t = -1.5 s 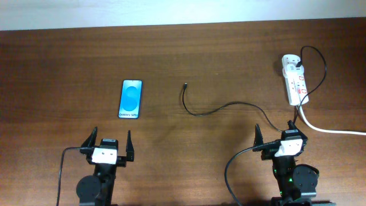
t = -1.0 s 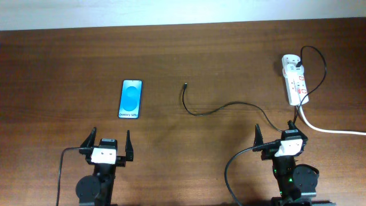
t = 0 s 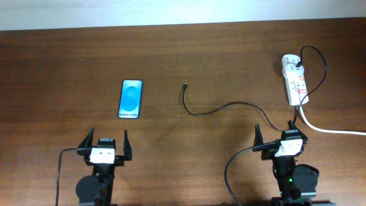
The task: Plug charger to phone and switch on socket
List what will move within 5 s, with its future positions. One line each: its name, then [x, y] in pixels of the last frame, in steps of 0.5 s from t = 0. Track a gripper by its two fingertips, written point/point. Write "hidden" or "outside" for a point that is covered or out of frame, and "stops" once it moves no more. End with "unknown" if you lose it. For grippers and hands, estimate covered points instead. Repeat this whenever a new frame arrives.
robot's left gripper: [93, 130]/[125, 131] [100, 126]/[131, 131] [91, 121]/[126, 125] [77, 98]/[117, 102] [103, 51]/[134, 61] [108, 50]/[136, 57] [125, 70]/[149, 76] [120, 86]/[145, 86] [119, 99]/[144, 98] [120, 101]/[144, 101] [123, 101]/[141, 101]

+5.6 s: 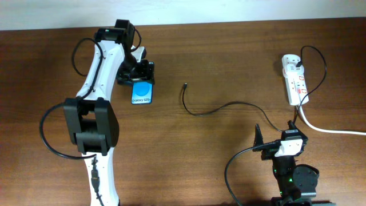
blue-screen smartphone: [143, 84] [161, 81] [165, 81] [176, 77] [178, 76] [168, 88] [178, 93] [187, 97] [192, 99] [195, 99] [196, 100]
robot's left gripper: [134, 85]/[153, 83] [155, 86]/[170, 76] [162, 90]/[173, 74] [176, 87]/[182, 65] [179, 83]/[183, 60] [165, 100]/[176, 83] [171, 102]/[183, 85] [183, 107]/[196, 92] [191, 107]/[204, 91] stops
robot's right gripper: [257, 125]/[288, 121] [259, 124]/[289, 121] [269, 117]/[294, 122] [259, 109]/[282, 118] [240, 114]/[260, 122] [224, 102]/[237, 107] [200, 100]/[208, 105] [198, 100]/[205, 104] [199, 102]/[204, 105] [201, 102]/[202, 103] [202, 103]/[202, 103]

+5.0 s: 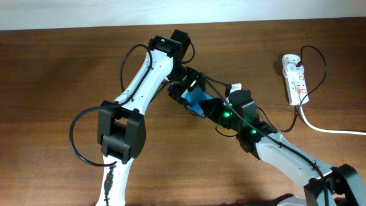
blue-screen smartphone: [196, 100] [197, 102] [209, 94] [220, 62] [220, 48] [217, 47] [215, 48] [214, 45] [213, 43] [210, 42] [190, 36]
robot's left gripper: [192, 106]/[204, 90] [194, 98]/[205, 86] [186, 78]/[199, 65] [185, 63]/[194, 47] [189, 55]/[194, 41] [201, 47]/[206, 30] [207, 47]/[214, 30] [214, 45]/[218, 38] [215, 42]/[216, 40] [215, 41]/[215, 40] [191, 33]/[191, 32]
robot's right gripper: [202, 103]/[202, 103] [202, 104]/[202, 104] [215, 96]/[215, 97] [225, 68]/[225, 68] [224, 50]/[224, 51] [219, 55]/[219, 55] [217, 53]/[217, 53] [215, 53]/[215, 53] [215, 50]/[215, 52] [215, 43]/[212, 61] [209, 55]/[218, 75]

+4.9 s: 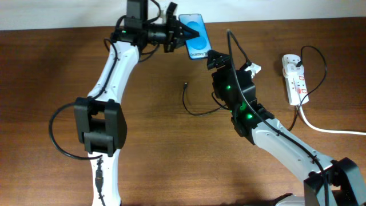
blue-screen smartphone: [195, 37] [168, 35] [149, 56] [148, 63] [147, 69] [125, 63] [120, 62] [120, 63] [120, 65] [123, 66] [144, 62]
robot's left gripper: [197, 34]/[197, 33] [171, 34]/[171, 33] [153, 55]/[153, 54] [162, 65]/[162, 64] [154, 69]/[154, 68] [122, 61]/[122, 60] [123, 62]/[123, 61] [123, 62]/[123, 62] [123, 63]/[123, 63] [124, 66]/[124, 66] [148, 61]/[148, 60]
robot's right gripper: [210, 53]/[216, 73] [203, 85]/[223, 97] [202, 113]/[226, 117] [206, 105]/[231, 109] [206, 106]/[231, 109] [186, 81]/[198, 82] [180, 91]/[185, 92] [180, 91]/[185, 92] [183, 90]/[183, 91] [184, 79]/[184, 79] [232, 75]/[232, 75]

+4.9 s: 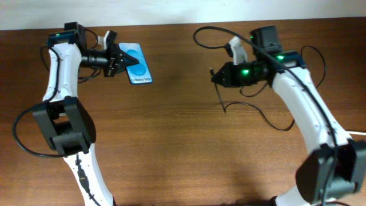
blue-screen smartphone: [136, 64] [168, 56] [170, 49] [170, 44] [175, 45] [175, 45] [175, 45] [176, 44] [177, 43] [178, 43] [180, 44]
black charging cable: [261, 112] [265, 120] [251, 114] [244, 111] stops
robot's left gripper: [138, 63]/[138, 62] [173, 54]/[173, 54] [172, 47]/[172, 47] [173, 42]/[173, 41] [178, 43]/[178, 43] [178, 43]/[178, 43] [178, 43]/[178, 42] [178, 42]/[178, 41] [178, 42]/[178, 41] [180, 41]/[180, 41] [183, 42]/[183, 41]
robot's right gripper: [213, 79]/[214, 79] [227, 93]/[227, 93] [189, 93]/[189, 92] [176, 84]/[176, 84] [179, 82]/[179, 82] [180, 80]/[180, 80] stops

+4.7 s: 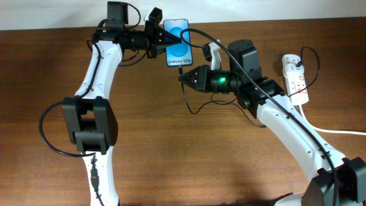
blue-screen smartphone: [178, 43] [182, 44] [186, 46] [190, 47] [182, 63] [175, 78] [168, 91] [166, 92] [163, 93] stops
robot's left gripper: [181, 41]/[181, 41] [184, 42]/[184, 42] [185, 43]/[185, 42] [192, 45]/[192, 45] [181, 44]/[181, 43] [170, 81]/[170, 81] [170, 92]/[170, 92] [165, 94]/[170, 92] [159, 95]/[166, 93] [152, 94]/[163, 92] [149, 93]/[163, 90]
robot's right gripper: [181, 78]/[181, 78] [184, 77]/[184, 77] [185, 77]/[185, 77] [190, 74]/[193, 75] [187, 76]/[195, 78] [189, 84]/[199, 87] [190, 85]/[201, 88] stops

